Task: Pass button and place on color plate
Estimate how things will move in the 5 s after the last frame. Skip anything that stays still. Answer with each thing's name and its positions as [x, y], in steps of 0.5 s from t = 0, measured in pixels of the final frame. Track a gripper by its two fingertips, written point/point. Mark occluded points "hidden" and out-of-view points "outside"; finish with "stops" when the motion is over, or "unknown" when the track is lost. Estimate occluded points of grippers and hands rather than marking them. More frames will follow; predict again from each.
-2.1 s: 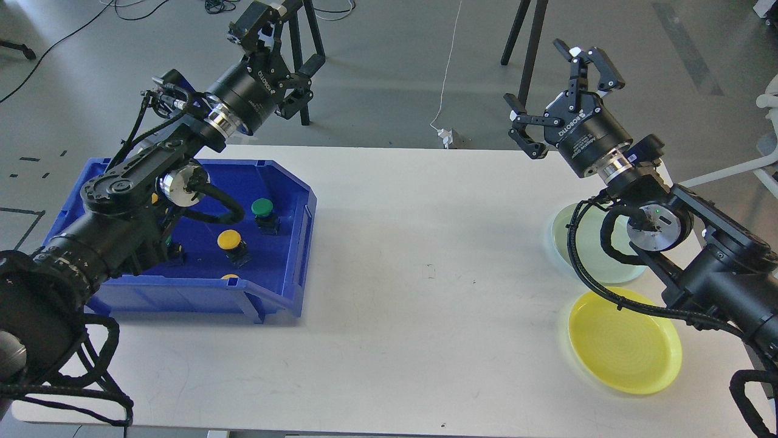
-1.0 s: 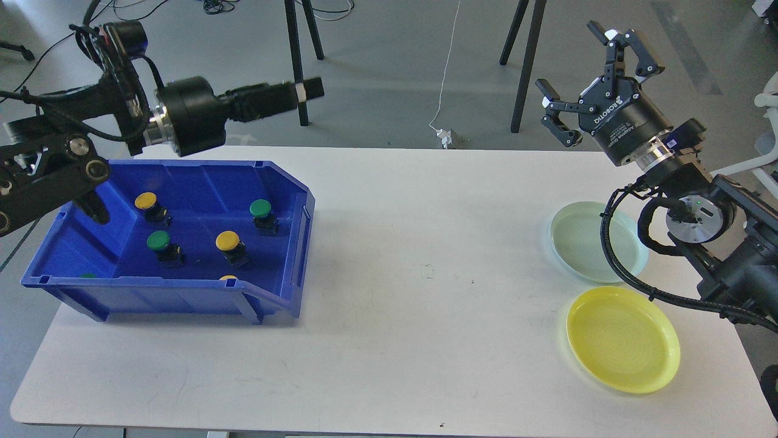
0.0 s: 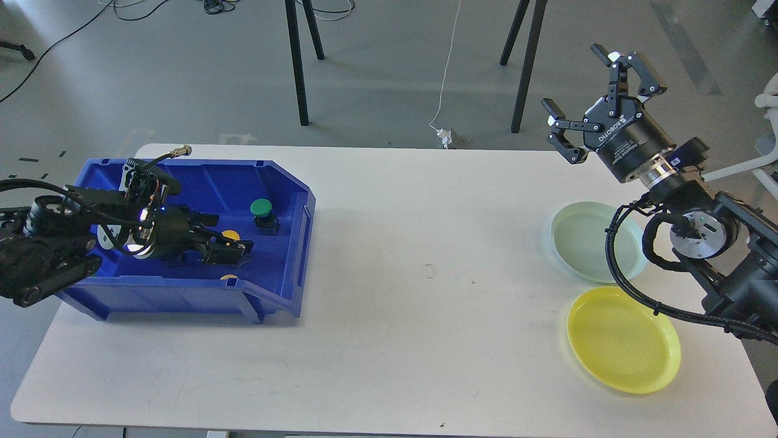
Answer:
yellow push button: [232, 248] [232, 248] [232, 248] [229, 238] [235, 179] [384, 122] [424, 131] [415, 118] [410, 115] [405, 111] [404, 110]
robot's left gripper: [242, 245]/[209, 223] [247, 247]/[217, 228] [238, 249]/[221, 237] [229, 244]/[225, 241] [211, 177]/[207, 175] [375, 94]/[375, 99] [406, 123]/[405, 129] [396, 110]/[396, 117] [391, 108]/[391, 115] [387, 103]/[387, 109] [386, 102]/[386, 109]
robot's right gripper: [593, 48]/[547, 97] [595, 58]/[550, 107] [597, 66]/[551, 113] [599, 69]/[553, 115] [601, 72]/[555, 118] [655, 90]/[600, 135] [531, 138]/[505, 182] [454, 110]/[433, 159] [428, 101]/[413, 139] [424, 97]/[413, 127] [409, 105]/[408, 107]

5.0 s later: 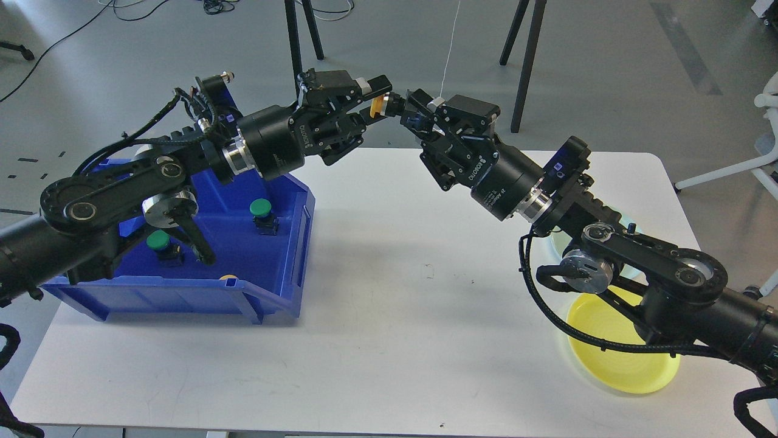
yellow push button: [404, 109] [407, 105] [504, 165] [643, 311] [653, 346] stops
robot's left gripper: [386, 102]/[386, 109] [372, 77]/[377, 126] [369, 74]/[375, 124] [356, 66]/[365, 117] [356, 67]/[365, 118] outside/[227, 25] [114, 102]/[75, 110] [151, 235]/[109, 221] [166, 245]/[123, 235] [180, 246]/[141, 238] [170, 244]/[155, 240]
robot's right gripper: [409, 105]/[408, 107] [413, 105]/[413, 105] [522, 159]/[522, 159] [650, 313]/[649, 313] [677, 335]/[635, 365] [662, 282]/[616, 311] [692, 124]/[630, 156] [691, 155]/[633, 186] [688, 164]/[631, 194] [690, 175]/[634, 205] [690, 182]/[634, 212]

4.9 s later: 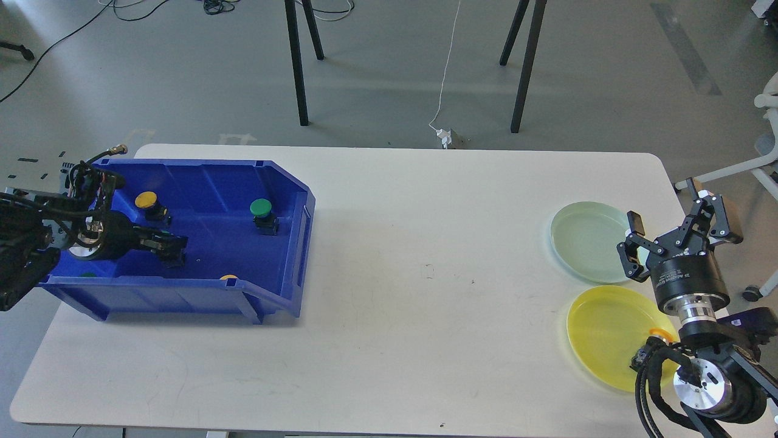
green push button: [169, 248] [179, 243] [265, 103] [343, 108] [416, 113] [413, 113] [412, 114] [412, 115] [441, 129] [551, 184] [629, 226]
robot's left gripper: [171, 243]/[155, 239] [168, 239]/[166, 238] [239, 99]/[238, 100] [395, 99]/[394, 100] [398, 105]/[397, 106] [397, 104]/[396, 106] [396, 105]/[395, 107] [398, 98]/[390, 112] [395, 83]/[383, 110] stops
robot's right gripper: [690, 181]/[634, 211] [690, 186]/[635, 215] [668, 178]/[617, 212] [608, 172]/[558, 211] [523, 112]/[482, 156] [451, 93]/[421, 138] [431, 90]/[416, 114] [414, 105]/[413, 107] [452, 106]/[451, 107] [624, 206]/[623, 206] [655, 225]/[621, 236]

